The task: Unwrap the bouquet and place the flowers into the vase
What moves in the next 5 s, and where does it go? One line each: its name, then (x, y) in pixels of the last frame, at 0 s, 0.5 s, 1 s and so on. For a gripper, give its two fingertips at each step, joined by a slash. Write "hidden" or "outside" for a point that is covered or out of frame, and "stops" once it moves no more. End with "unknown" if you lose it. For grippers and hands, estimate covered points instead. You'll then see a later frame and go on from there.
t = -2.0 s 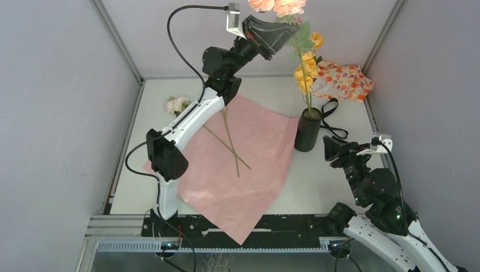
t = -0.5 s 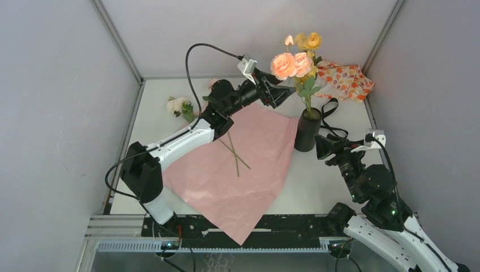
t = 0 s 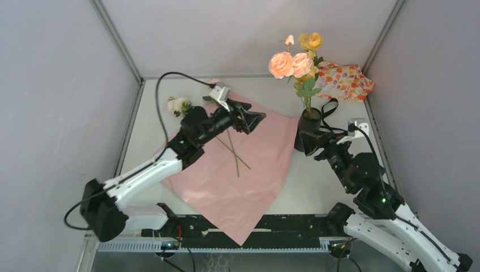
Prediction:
white flower stem: (193, 120) (193, 120) (193, 120) (193, 120) (193, 120) (192, 117) (187, 108) (187, 75) (228, 44) (267, 26) (305, 22)
robot's left gripper: (252, 105)/(265, 113) (164, 105)/(183, 101) (136, 126)/(155, 116) (141, 131)/(160, 121) (143, 130)/(163, 121) (144, 130)/(164, 121) (145, 133)/(165, 123) (143, 134)/(162, 124) (145, 133)/(164, 124) (157, 130)/(176, 122) (164, 128)/(184, 120)
robot's right gripper: (300, 132)/(314, 130) (224, 138)/(237, 130) (194, 142)/(204, 136) (207, 133)/(218, 128) (211, 140)/(220, 135) (214, 136)/(216, 135) (208, 134)/(208, 134) (205, 106)/(205, 106) (229, 84)/(229, 84) (301, 69)/(301, 69) (342, 67)/(342, 67)

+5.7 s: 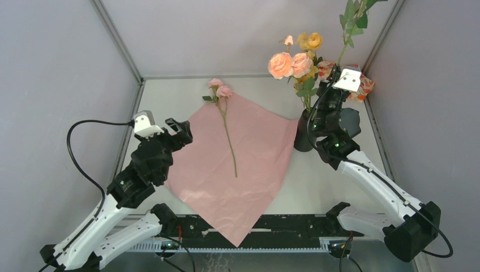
white flower stem: (354, 17) (354, 26) (350, 35) (340, 48) (337, 66) (358, 79) stops
robot's left gripper: (168, 129)/(188, 121) (171, 128)/(191, 120) (175, 128)/(194, 121) (178, 128)/(197, 122) (180, 128)/(199, 122) (183, 128)/(202, 122) (191, 129)/(211, 123) (210, 115)/(227, 107) (210, 115)/(223, 108) (213, 108)/(224, 103) (213, 109)/(222, 105)
robot's right gripper: (338, 65)/(338, 65) (335, 75)/(335, 75) (330, 85)/(330, 85) (321, 97)/(321, 97) (315, 102)/(321, 103) (316, 101)/(333, 105) (332, 101)/(349, 106) (309, 108)/(324, 103) (293, 118)/(307, 112) (284, 121)/(297, 115) (280, 122)/(294, 116)

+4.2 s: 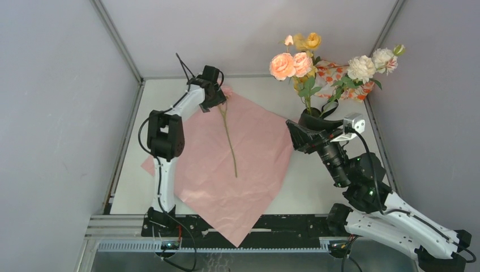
pink rose stem: (223, 110) (223, 110) (224, 110) (223, 112) (220, 111) (218, 105) (221, 108) (221, 113) (226, 113) (232, 109) (239, 104)
pink wrapping paper: (228, 165) (228, 165) (228, 165) (227, 167) (226, 173) stops
robot's left gripper: (210, 110)/(222, 104) (212, 110)/(222, 105) (215, 109)/(222, 105) (220, 108)/(220, 108) (215, 116)/(215, 116) (214, 98)/(214, 98) (214, 117)/(214, 117) (220, 124)/(220, 124) (225, 125)/(225, 125) (226, 126)/(226, 126) (225, 124)/(229, 128)
robot's right gripper: (286, 121)/(300, 115) (282, 122)/(296, 115) (279, 123)/(293, 117) (278, 125)/(291, 118) (274, 128)/(287, 121) (252, 146)/(263, 137) (241, 152)/(252, 143) (231, 153)/(241, 144) (223, 151)/(232, 143) (222, 144)/(224, 142) (225, 140)/(225, 140)

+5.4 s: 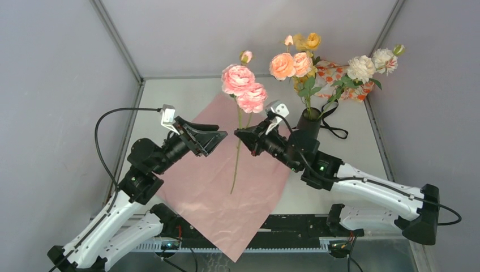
white flower stem: (360, 76) (360, 76) (360, 76) (360, 76) (360, 76) (361, 78) (363, 83) (365, 88) stops
pink rose stem: (243, 101) (311, 75) (363, 52) (385, 41) (363, 44) (338, 51) (335, 58) (331, 66) (332, 70) (338, 72) (349, 69)
robot's right gripper: (237, 131)/(237, 131) (298, 101)/(298, 101) (340, 83)/(340, 83) (357, 70)/(357, 70) (344, 68)/(344, 68) (325, 83)/(325, 83) (316, 97)/(316, 97) (314, 101)/(314, 101) (321, 100)/(321, 100) (315, 102)/(328, 105) (312, 102)/(337, 107)

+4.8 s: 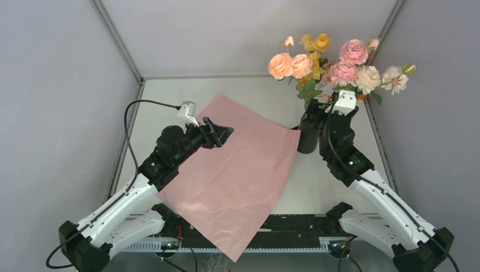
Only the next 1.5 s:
pink rose stem: (347, 70) (352, 66) (356, 68) (357, 68)
robot's right gripper: (311, 103)/(336, 108) (322, 103)/(347, 110) (368, 116)/(384, 124) (363, 118)/(378, 124)

